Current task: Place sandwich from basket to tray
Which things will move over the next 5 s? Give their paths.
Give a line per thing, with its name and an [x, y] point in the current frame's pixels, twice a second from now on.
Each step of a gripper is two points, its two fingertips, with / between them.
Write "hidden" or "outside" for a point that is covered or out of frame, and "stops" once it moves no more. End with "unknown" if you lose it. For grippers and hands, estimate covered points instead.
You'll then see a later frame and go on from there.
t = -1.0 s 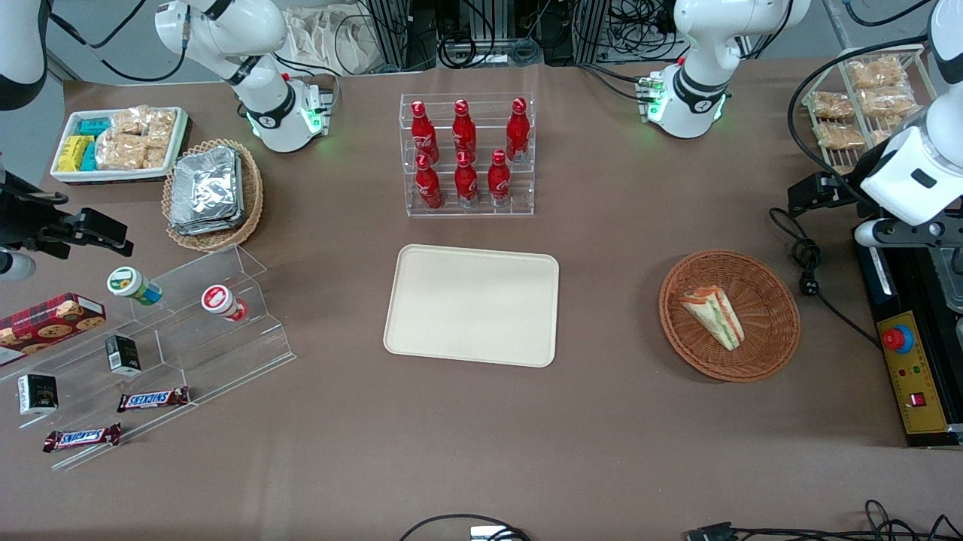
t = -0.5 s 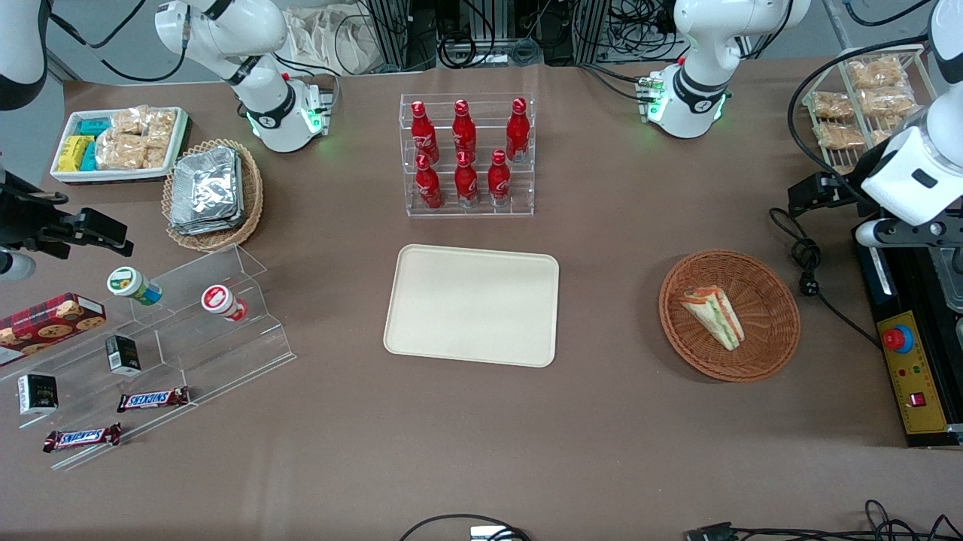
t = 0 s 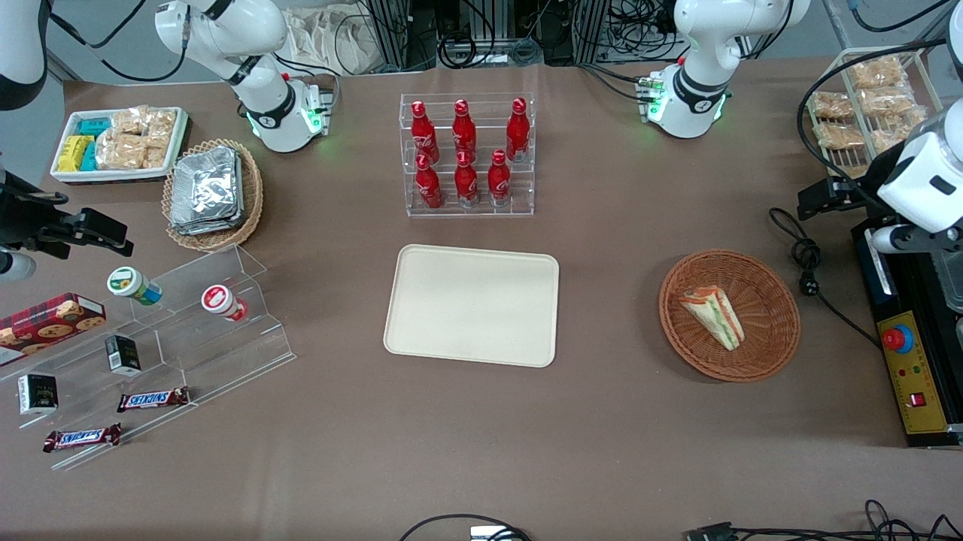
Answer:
wrapped triangular sandwich: [715, 316] [715, 316] [715, 316] [715, 316] [715, 315] [714, 313] [709, 308] [700, 298] [691, 288] hidden hidden
gripper: [802, 214]/[864, 211] [781, 242]/[837, 228] [749, 293]/[797, 275] [720, 322]/[761, 303] [709, 323]/[748, 305] [699, 326]/[736, 308] [695, 323]/[723, 309] [706, 311]/[714, 307] [687, 291]/[695, 289] [632, 284]/[640, 285] [581, 291]/[589, 292]

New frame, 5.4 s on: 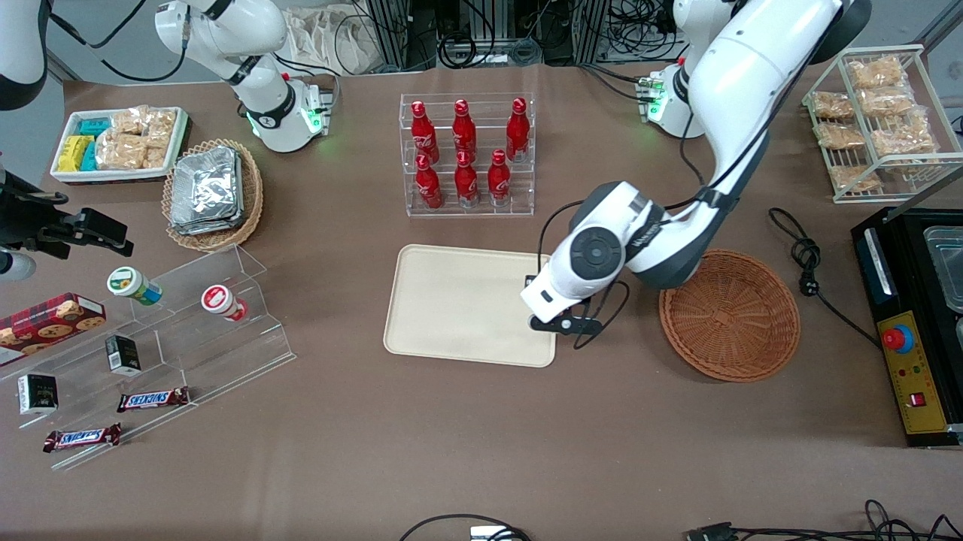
gripper: [548, 292]/[556, 293] [533, 292]/[540, 292] [523, 292]/[550, 293] [528, 293]/[570, 294] [618, 272]/[671, 265] [727, 212]/[791, 203] [726, 196]/[788, 188] [737, 197]/[797, 191] [756, 196]/[817, 191] [774, 194]/[836, 192] [781, 192]/[842, 188]

